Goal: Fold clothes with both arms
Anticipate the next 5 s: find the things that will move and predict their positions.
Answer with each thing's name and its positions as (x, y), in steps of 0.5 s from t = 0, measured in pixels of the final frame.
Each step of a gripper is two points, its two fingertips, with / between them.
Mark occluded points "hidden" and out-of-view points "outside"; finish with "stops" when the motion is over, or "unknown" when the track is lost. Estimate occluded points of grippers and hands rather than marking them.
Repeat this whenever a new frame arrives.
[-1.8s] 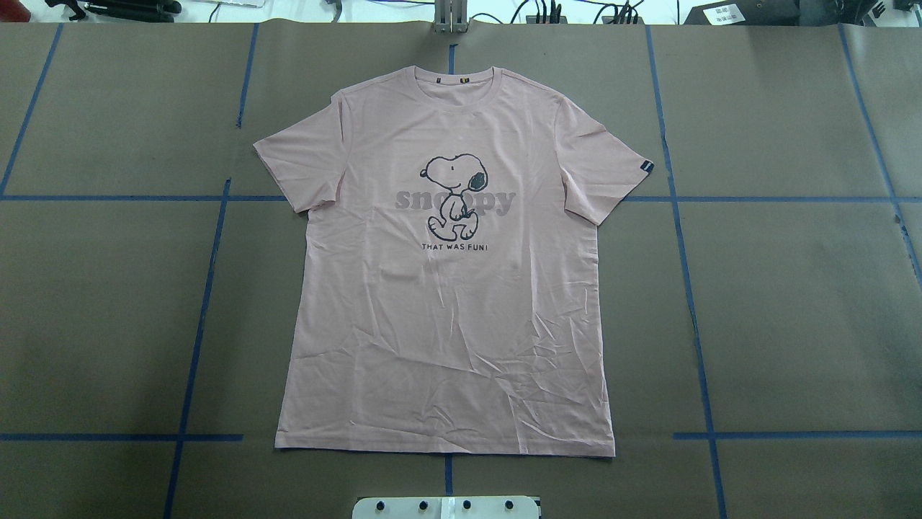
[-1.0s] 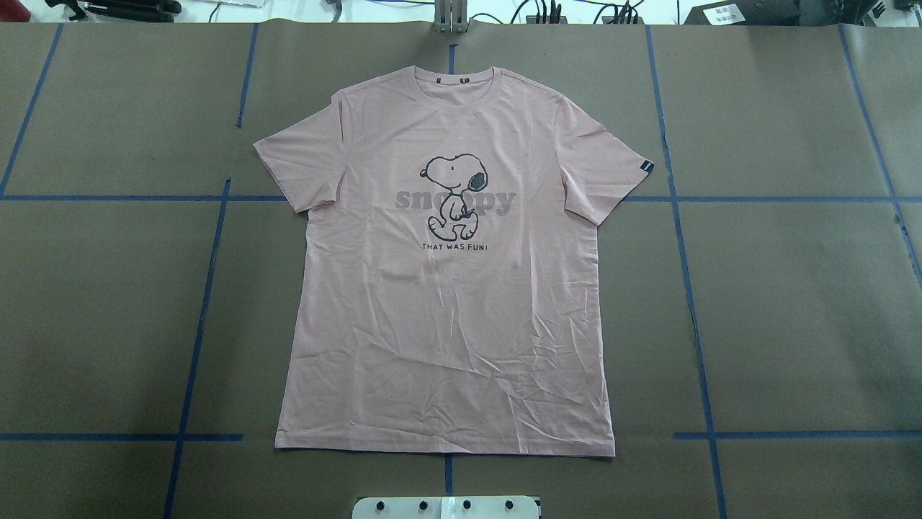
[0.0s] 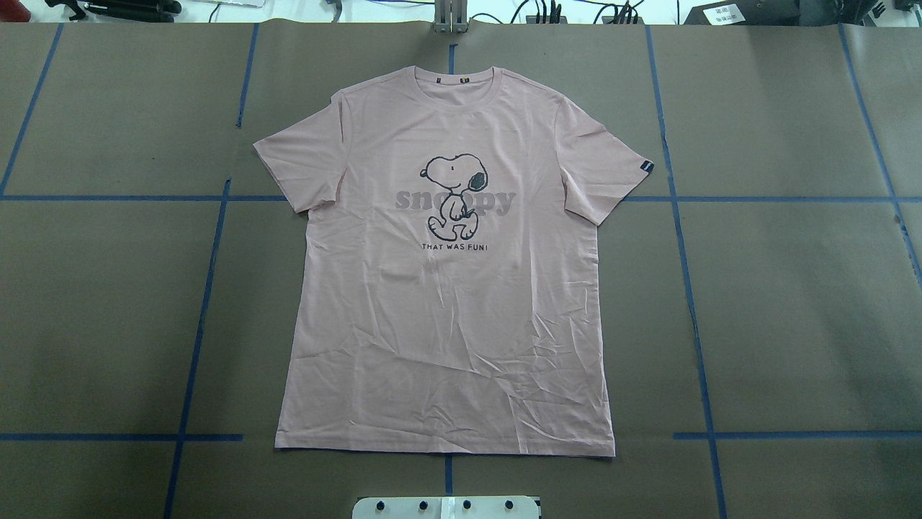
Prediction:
robot's right gripper: outside (786, 174)/(836, 170) (652, 133)/(695, 141) (628, 139)/(667, 148) (627, 148)/(662, 157) (631, 153)/(657, 159) (639, 156)/(648, 158) (642, 156)/(642, 156) (623, 145)/(623, 145) (573, 141)/(573, 141) (539, 125)/(539, 125)

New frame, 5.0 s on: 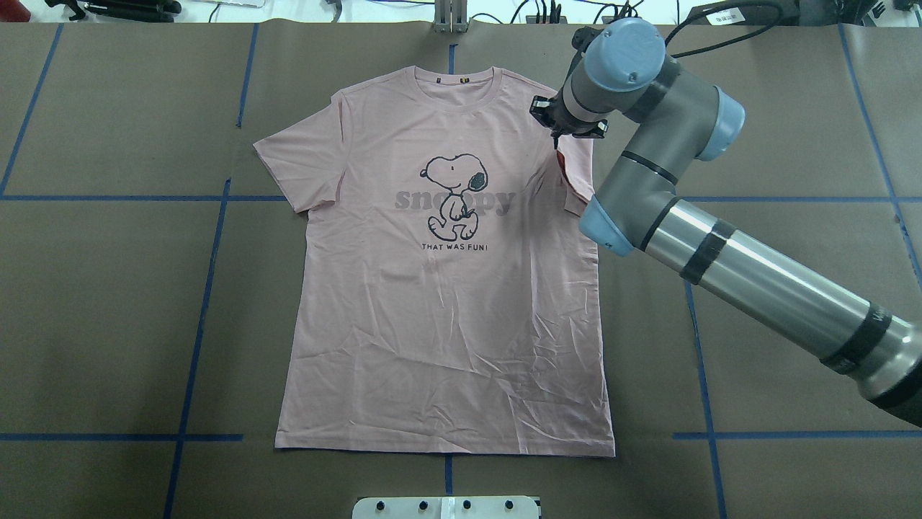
robot's left gripper: outside outside (74, 151)/(119, 160) (200, 138)/(244, 142) (234, 142)/(270, 146) (249, 149)/(273, 152) (269, 146)/(270, 146) (330, 137)/(331, 137) (368, 147)/(369, 146) (368, 138)/(369, 138) (364, 131)/(382, 127)
robot's right gripper: (541, 125)/(541, 125) (512, 120)/(538, 129) (525, 157)/(574, 174) (544, 180)/(594, 198) (552, 187)/(602, 204) stops

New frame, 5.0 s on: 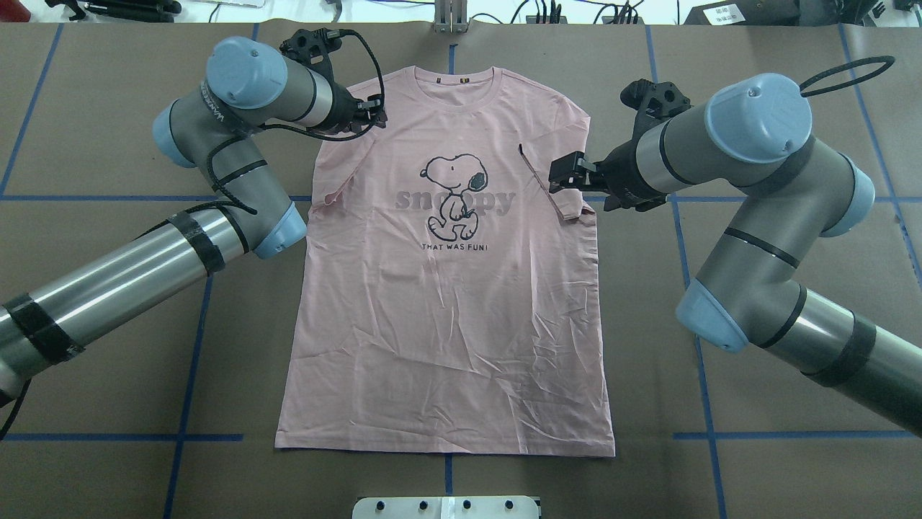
robot's left gripper: (365, 130)/(379, 126) (352, 182)/(389, 170) (340, 209)/(376, 196) (339, 211)/(375, 198) (341, 210)/(378, 198) (342, 212)/(378, 199) (340, 216)/(377, 202) (333, 258)/(371, 237) (305, 383)/(344, 360) (283, 433)/(322, 410) (274, 442)/(312, 419)
robot's right gripper: (553, 188)/(603, 204) (546, 247)/(596, 267) (529, 360)/(571, 381) (552, 420)/(595, 443) (577, 428)/(619, 451) (584, 434)/(620, 455) (600, 442)/(601, 443) (595, 442)/(596, 443) (591, 449)/(591, 450) stops

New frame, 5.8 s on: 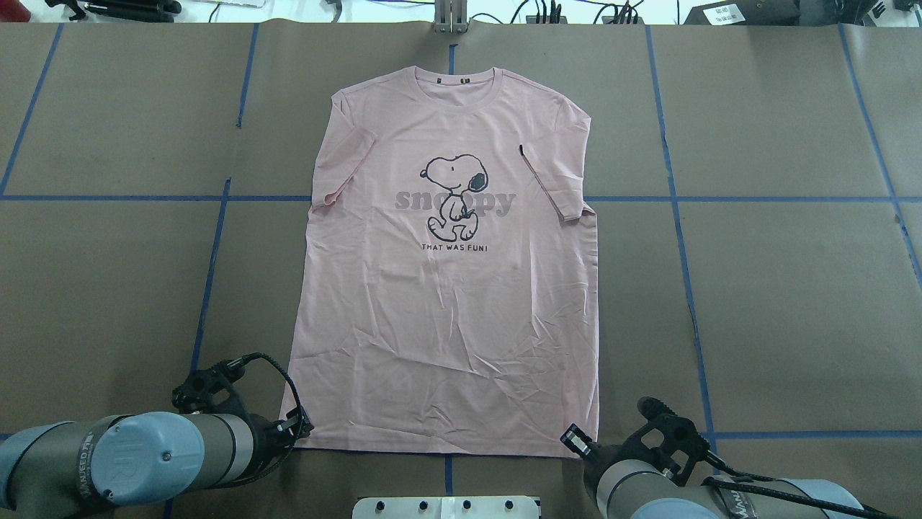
pink Snoopy T-shirt: (449, 267) (449, 267) (449, 278) (449, 302) (449, 256) (449, 221) (446, 204) (445, 193) stops
robot's left gripper: (275, 451)/(309, 430) (287, 444)/(291, 441) (294, 450)/(295, 450) (296, 479)/(297, 478) (327, 340)/(327, 339) (309, 208)/(310, 207) (289, 138)/(290, 137) (301, 110)/(302, 109) (310, 115)/(311, 115) (314, 128)/(317, 125) (314, 142)/(326, 135)
robot's right gripper: (587, 446)/(588, 447) (587, 446)/(588, 447) (589, 447)/(590, 447) (619, 444)/(620, 445) (581, 304)/(582, 305) (605, 194)/(606, 194) (591, 140)/(592, 140) (574, 109)/(574, 109) (575, 113)/(575, 113) (568, 114)/(571, 117) (555, 114)/(572, 129)

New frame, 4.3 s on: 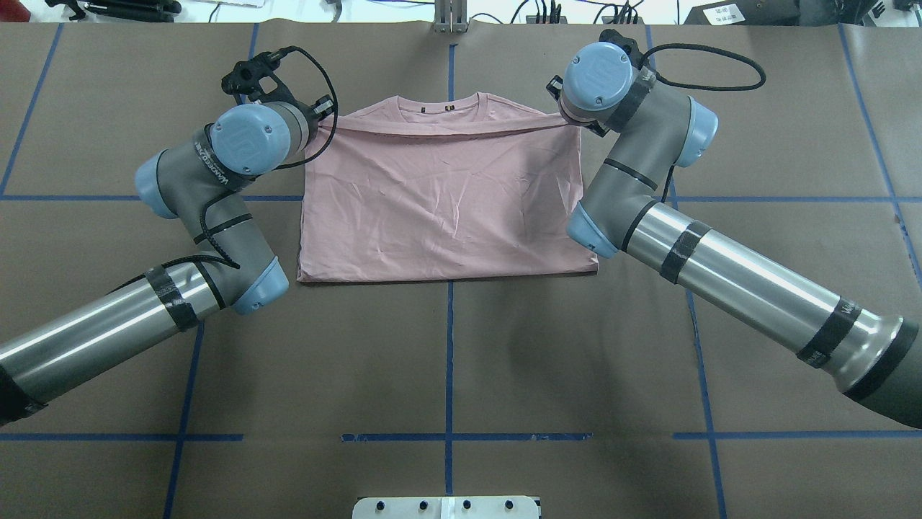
pink Snoopy T-shirt: (447, 193) (447, 193) (447, 193) (447, 193) (447, 193) (447, 193) (447, 193) (468, 221) (504, 270) (533, 332) (543, 362)
robot's left gripper: (314, 123)/(316, 122) (311, 136)/(317, 132) (316, 150)/(334, 138) (319, 154)/(337, 142) (319, 153)/(337, 142) (317, 154)/(335, 142) (316, 154)/(334, 143) (317, 154)/(335, 142) (326, 148)/(343, 134) (345, 137)/(362, 122) (368, 167)/(401, 133)
robot's right gripper: (573, 115)/(574, 115) (559, 110)/(567, 118) (565, 155)/(597, 183) (577, 221)/(614, 256) (579, 243)/(613, 274) (573, 242)/(603, 271) (579, 251)/(589, 261) (588, 263)/(589, 264) (634, 381)/(635, 382) (655, 518)/(656, 518) (616, 471)/(654, 494)

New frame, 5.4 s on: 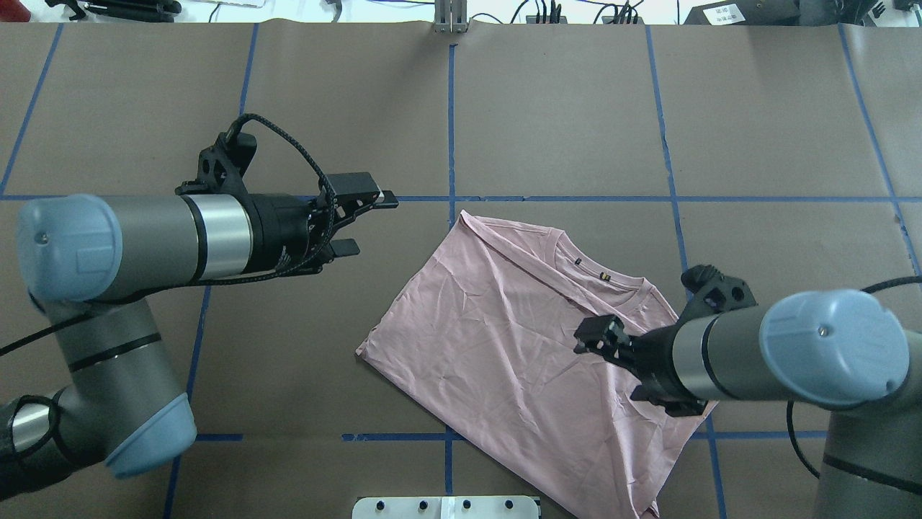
pink Snoopy T-shirt: (543, 362) (543, 362) (543, 362) (543, 362) (543, 362) (538, 358) (515, 338) (464, 289) (440, 254) (426, 235) (426, 235)
robot's left gripper: (363, 235)/(399, 193) (367, 336)/(410, 299) (355, 347)/(391, 324) (355, 356)/(385, 337) (358, 361)/(381, 347) (370, 352)/(370, 352) (343, 286)/(344, 286) (349, 158)/(349, 158) (334, 91)/(346, 83) (317, 110)/(338, 96) (320, 113)/(343, 98)
robot's right gripper: (581, 353)/(633, 396) (567, 273)/(614, 319) (551, 266)/(597, 311) (546, 267)/(592, 311) (545, 268)/(591, 312) (542, 268)/(588, 312) (542, 267)/(588, 311) (545, 263)/(590, 307) (536, 264)/(582, 308) (484, 271)/(524, 315) (467, 302)/(497, 339)

